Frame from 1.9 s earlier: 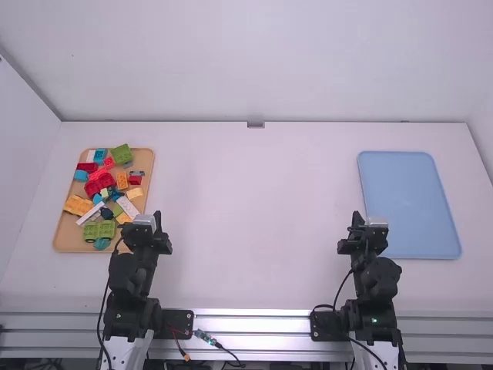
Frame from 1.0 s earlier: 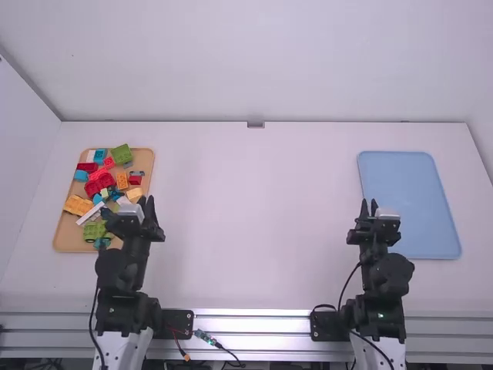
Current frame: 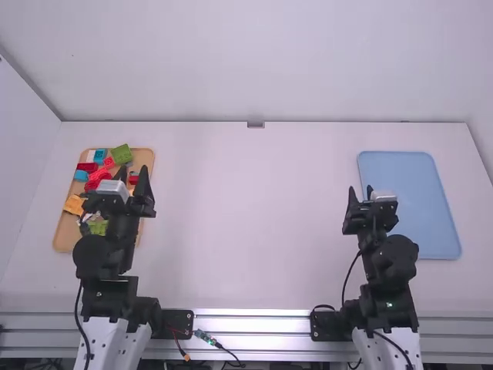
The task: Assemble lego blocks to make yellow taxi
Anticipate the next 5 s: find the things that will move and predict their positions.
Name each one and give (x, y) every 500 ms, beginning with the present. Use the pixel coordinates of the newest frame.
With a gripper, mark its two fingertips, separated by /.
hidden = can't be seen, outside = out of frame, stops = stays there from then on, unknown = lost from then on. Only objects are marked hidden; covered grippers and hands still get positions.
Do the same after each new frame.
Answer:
robot's left gripper: (126, 166)/(144, 166) (111, 146)/(138, 140) (114, 138)/(148, 124) (124, 139)/(156, 125) (132, 160)/(160, 142) (117, 173)/(143, 152) (87, 188)/(108, 162) (66, 203)/(84, 176) (71, 207)/(84, 184) (77, 215)/(90, 193) (77, 220)/(90, 199)
robot's right gripper: (352, 187)/(367, 186) (348, 184)/(367, 182) (348, 166)/(375, 165) (345, 145)/(382, 143) (337, 126)/(378, 122) (323, 123)/(360, 117) (314, 125)/(348, 118) (300, 135)/(331, 126) stops

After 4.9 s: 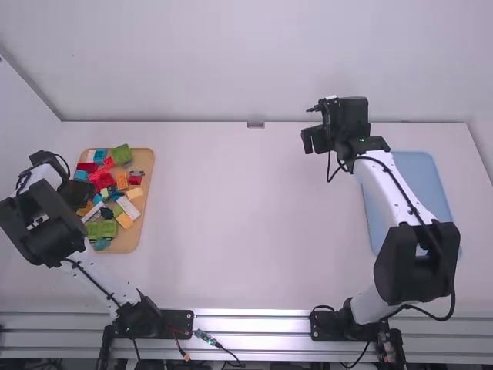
yellow wheeled lego car base: (79, 206) (79, 206) (80, 207) (80, 207) (80, 207) (80, 206) (126, 174) (185, 156) (242, 207) (248, 221) (249, 230)
robot's left gripper: (77, 220)/(90, 199) (74, 220)/(86, 199) (77, 219)/(89, 202) (78, 219)/(90, 202) (80, 217)/(89, 206) (81, 219)/(91, 205) (80, 186)/(93, 174) (186, 156)/(200, 165) (238, 204)/(237, 220) (248, 220)/(246, 236) (243, 224)/(245, 239)
robot's right gripper: (303, 134)/(334, 125) (303, 134)/(334, 125) (303, 134)/(334, 125) (299, 135)/(330, 125) (299, 136)/(330, 126) (299, 136)/(330, 126) (299, 136)/(330, 126) (308, 138)/(339, 130) (321, 138)/(354, 133) stops

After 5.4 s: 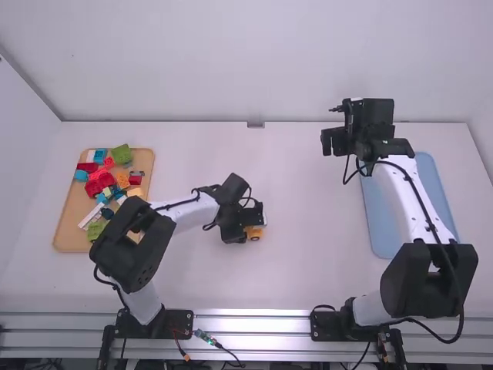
robot's left gripper: (241, 224)/(243, 240) (233, 218)/(237, 246) (230, 184)/(233, 216) (130, 150)/(158, 165) (94, 155)/(123, 170) (114, 173)/(130, 192) (123, 182)/(132, 199) (127, 189)/(135, 205) (131, 191)/(136, 204) (134, 188)/(139, 200) (133, 189)/(138, 197)
robot's right gripper: (323, 137)/(355, 131) (323, 137)/(355, 131) (323, 137)/(355, 131) (323, 136)/(356, 130) (323, 134)/(356, 128) (321, 132)/(354, 127) (312, 132)/(345, 126) stops

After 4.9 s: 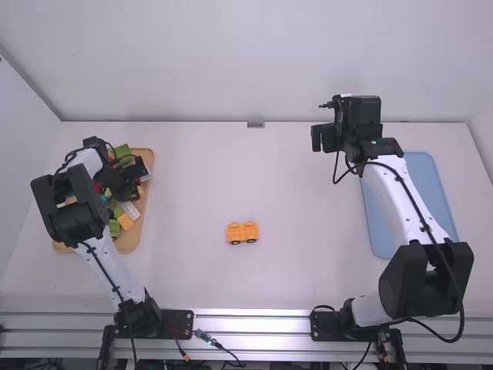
pale yellow lego brick: (136, 191) (135, 193) (140, 171) (205, 158) (250, 193) (270, 212) (278, 221) (285, 229) hidden hidden hidden
robot's left gripper: (134, 189)/(139, 198) (134, 194)/(137, 200) (138, 173)/(142, 178) (201, 155)/(205, 161) (248, 186)/(249, 195) (271, 207)/(270, 216) (278, 216)/(278, 224) (284, 228)/(283, 236) (280, 227)/(280, 235) (276, 214)/(277, 243) (243, 147)/(250, 177)
robot's right gripper: (313, 132)/(346, 126) (313, 132)/(346, 126) (313, 133)/(346, 127) (313, 133)/(346, 127) (326, 132)/(361, 129) (344, 137)/(379, 138) (336, 153)/(372, 146) (335, 175)/(369, 162) (329, 179)/(361, 162) (329, 180)/(360, 162) (310, 200)/(332, 174)

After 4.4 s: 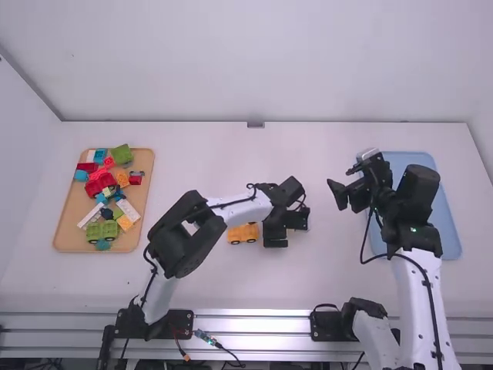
robot's left gripper: (279, 216)/(280, 245) (250, 156)/(257, 186) (245, 179)/(250, 210) (244, 199)/(247, 231) (243, 213)/(245, 246) (239, 218)/(243, 250) stops
robot's right gripper: (329, 180)/(360, 162) (314, 195)/(339, 169) (291, 232)/(298, 202) (282, 237)/(280, 204) (279, 241)/(280, 209) (277, 248)/(282, 218) (276, 244)/(279, 215) (275, 241)/(276, 220) (275, 237)/(276, 222) (275, 235)/(276, 222) (276, 233)/(276, 224)

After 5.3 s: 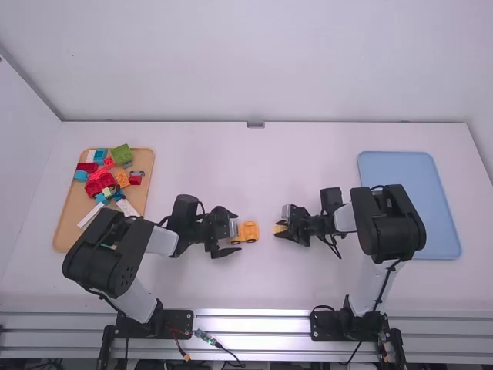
pale yellow lego brick: (281, 229) (280, 228) (275, 229) (267, 229) (257, 228) (252, 227) stops
robot's left gripper: (237, 217)/(241, 248) (241, 218)/(244, 247) (243, 221)/(245, 239) stops
robot's right gripper: (276, 233)/(276, 225) (275, 233)/(276, 225) (271, 235)/(271, 227) (262, 232)/(262, 224) (251, 231)/(251, 222) stops

